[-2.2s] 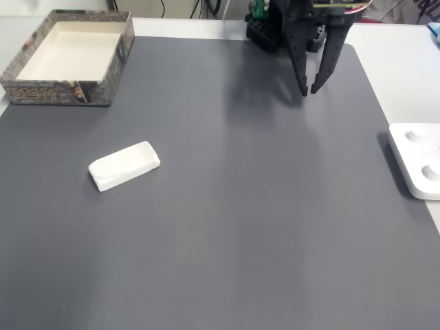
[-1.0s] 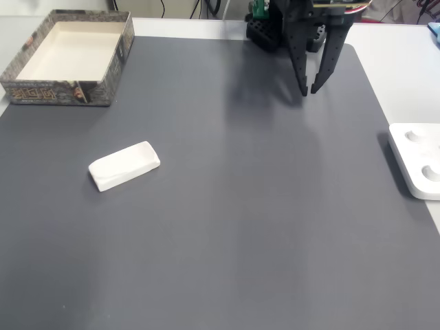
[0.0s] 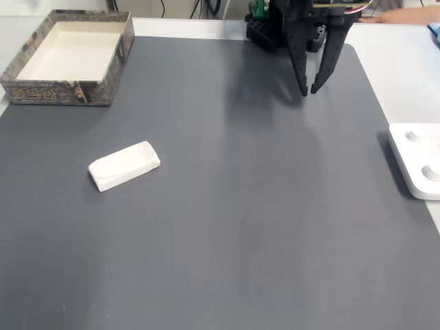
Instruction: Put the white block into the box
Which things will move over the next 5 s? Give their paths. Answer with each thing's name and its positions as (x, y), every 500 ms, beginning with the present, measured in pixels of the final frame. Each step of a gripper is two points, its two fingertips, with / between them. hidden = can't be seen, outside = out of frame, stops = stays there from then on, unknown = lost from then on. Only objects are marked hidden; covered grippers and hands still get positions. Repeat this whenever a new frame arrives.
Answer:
black robot gripper: (305, 95)/(313, 93) (305, 95)/(313, 93) (304, 96)/(312, 94) (298, 86)/(306, 84) (262, 86)/(271, 84) (208, 112)/(217, 112) (161, 138)/(168, 141) (139, 147)/(144, 151) (122, 164)/(124, 169) (120, 160)/(122, 165) (119, 153)/(121, 158)

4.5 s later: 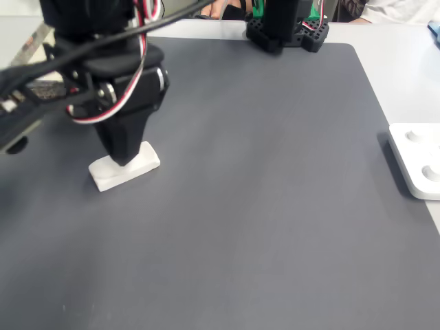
black robot gripper: (120, 160)/(122, 165) (119, 153)/(121, 158) (118, 145)/(119, 150) (115, 136)/(116, 142) (113, 134)/(116, 147) (109, 127)/(115, 151) (110, 128)/(120, 157) (113, 137)/(126, 167) (114, 143)/(127, 174) (114, 147)/(127, 179) (114, 147)/(126, 179)

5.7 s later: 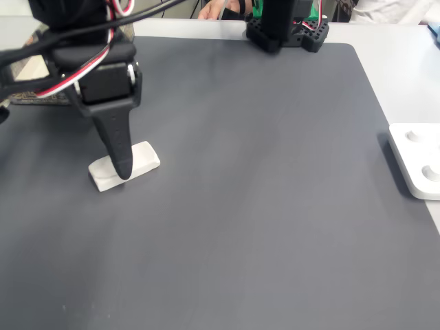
white block: (124, 166) (124, 166) (124, 166) (124, 166) (124, 166) (124, 165) (123, 164) (116, 154) (101, 110) (94, 72) (87, 30)
black robot gripper: (114, 148)/(125, 179) (116, 151)/(129, 181) (118, 153)/(130, 183) (118, 154)/(131, 184) (120, 156)/(132, 185) (120, 157)/(130, 183) (120, 157)/(127, 180) (114, 145)/(120, 169) (100, 100)/(104, 124) (91, 62)/(96, 84) (85, 25)/(88, 40)

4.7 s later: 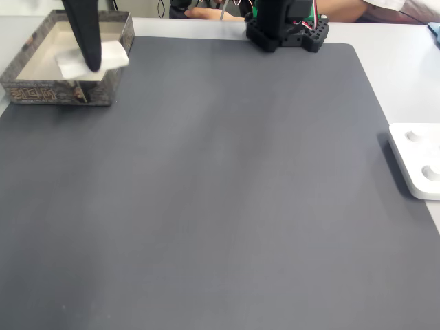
white block: (92, 59) (83, 10) (73, 1) (70, 17) (69, 38) (69, 56) (73, 61) (75, 64) stops
black robot gripper: (89, 50)/(95, 71) (81, 8)/(84, 20) (62, 0)/(90, 5) (56, 16)/(89, 20) (56, 35)/(87, 41) (57, 54)/(86, 60) (59, 59)/(93, 63) (60, 62)/(100, 63) (81, 52)/(115, 52) (117, 35)/(137, 35) (169, 32)/(178, 32)

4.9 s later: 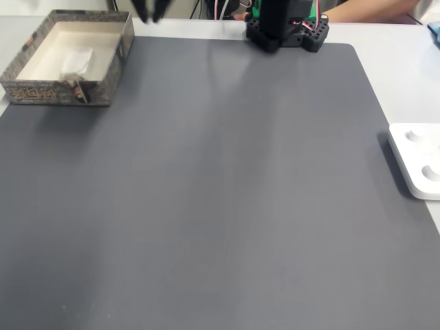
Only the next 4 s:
black robot gripper: (145, 21)/(155, 21) (263, 76)/(272, 74) (300, 74)/(309, 71) (302, 67)/(311, 65) (309, 80)/(316, 78) (307, 89)/(315, 86) (302, 94)/(309, 92) stops

